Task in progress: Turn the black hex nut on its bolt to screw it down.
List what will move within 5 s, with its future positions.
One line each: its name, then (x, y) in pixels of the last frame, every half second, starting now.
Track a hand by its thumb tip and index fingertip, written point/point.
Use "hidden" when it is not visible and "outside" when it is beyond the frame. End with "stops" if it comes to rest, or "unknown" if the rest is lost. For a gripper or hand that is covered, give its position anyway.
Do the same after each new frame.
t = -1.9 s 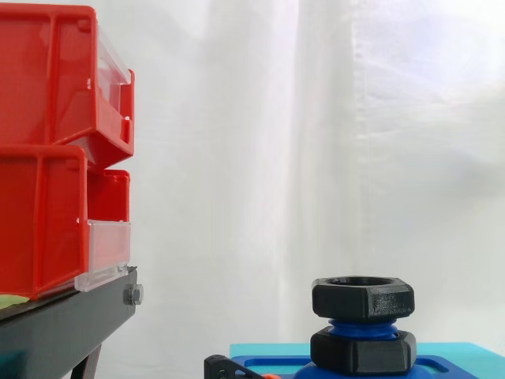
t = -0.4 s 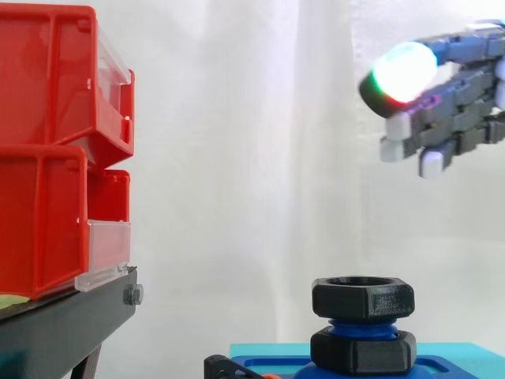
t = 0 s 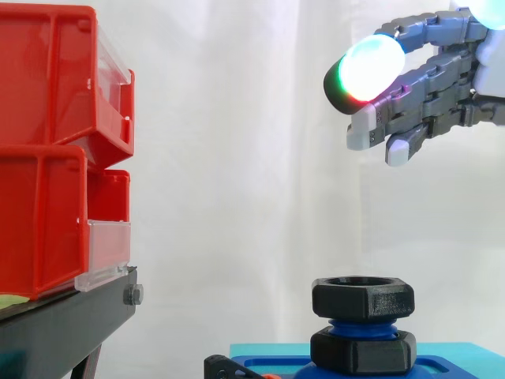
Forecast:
robot hand with glowing fingertips: (481, 11)/(351, 99) (473, 41)/(337, 124) (410, 73)/(269, 150) (397, 132)/(264, 210) (384, 190)/(258, 269) (379, 206)/(258, 282) (383, 245)/(263, 317) (402, 248)/(282, 324) (413, 243)/(295, 320) (408, 241)/(295, 313) (402, 238)/(294, 302)

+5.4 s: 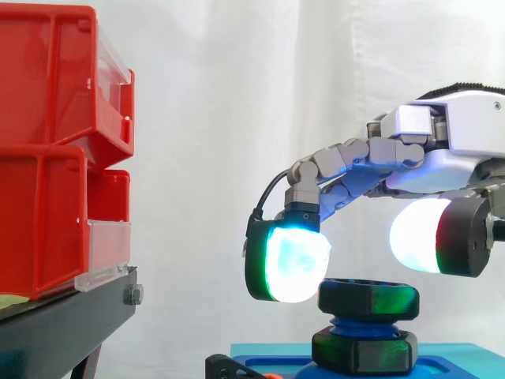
robot hand with glowing fingertips: (398, 236)/(294, 294) (397, 228)/(309, 278) (390, 185)/(293, 234) (396, 211)/(276, 275) (399, 241)/(273, 310) (393, 247)/(271, 314) (390, 256)/(273, 322) (388, 267)/(278, 333) (398, 265)/(282, 324) (397, 260)/(286, 317) (396, 256)/(297, 309)

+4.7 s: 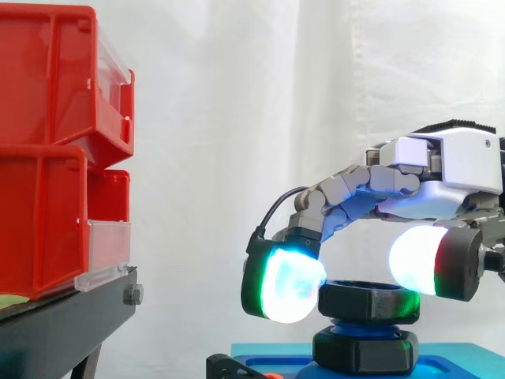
robot hand with glowing fingertips: (397, 258)/(287, 314) (395, 254)/(303, 305) (391, 215)/(305, 257) (392, 209)/(286, 259) (392, 204)/(267, 261) (398, 216)/(266, 279) (394, 230)/(267, 287) (403, 250)/(279, 309) (399, 250)/(292, 311) (397, 250)/(296, 307) (395, 249)/(297, 302)

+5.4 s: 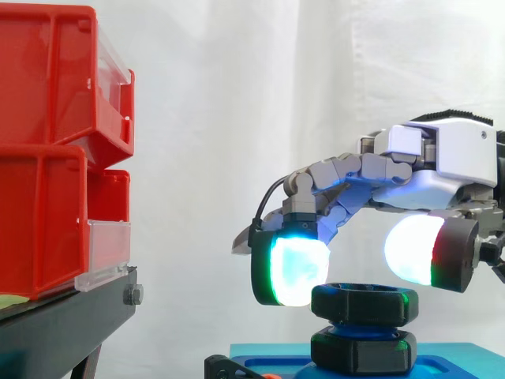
robot hand with glowing fingertips: (393, 248)/(297, 298) (401, 199)/(302, 258) (413, 138)/(285, 208) (432, 122)/(282, 215) (456, 175)/(294, 273) (453, 228)/(293, 322) (443, 240)/(298, 331) (440, 240)/(305, 323) (440, 241)/(304, 312) (438, 243)/(297, 304) (442, 217)/(309, 277)

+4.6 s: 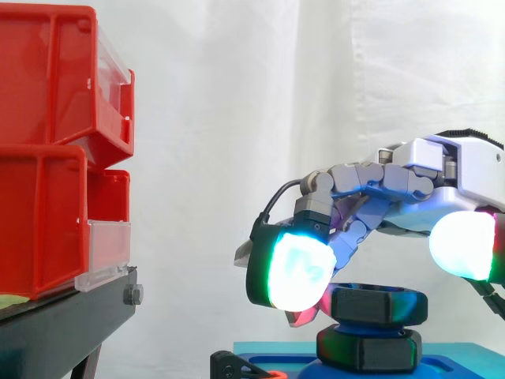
robot hand with glowing fingertips: (438, 243)/(295, 302) (443, 210)/(312, 271) (448, 168)/(309, 234) (452, 156)/(282, 240) (465, 167)/(263, 276) (458, 186)/(251, 293) (436, 212)/(239, 302) (433, 224)/(235, 292) (430, 235)/(232, 283) (427, 245)/(232, 274) (429, 248)/(246, 276)

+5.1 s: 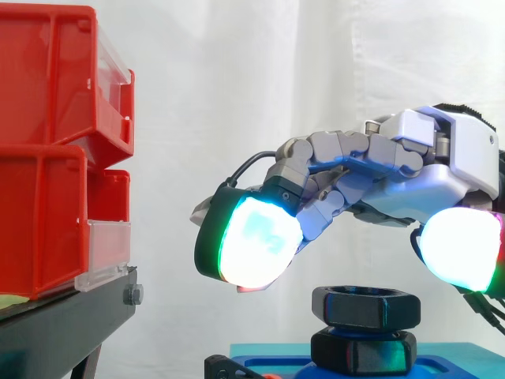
robot hand with glowing fingertips: (430, 248)/(249, 277) (428, 248)/(245, 263) (430, 248)/(255, 270) (441, 255)/(284, 293) (465, 263)/(312, 301) (463, 261)/(309, 296) (461, 261)/(305, 293) (456, 271)/(293, 299) (458, 290)/(297, 317) (452, 293)/(294, 314) (442, 285)/(289, 299)

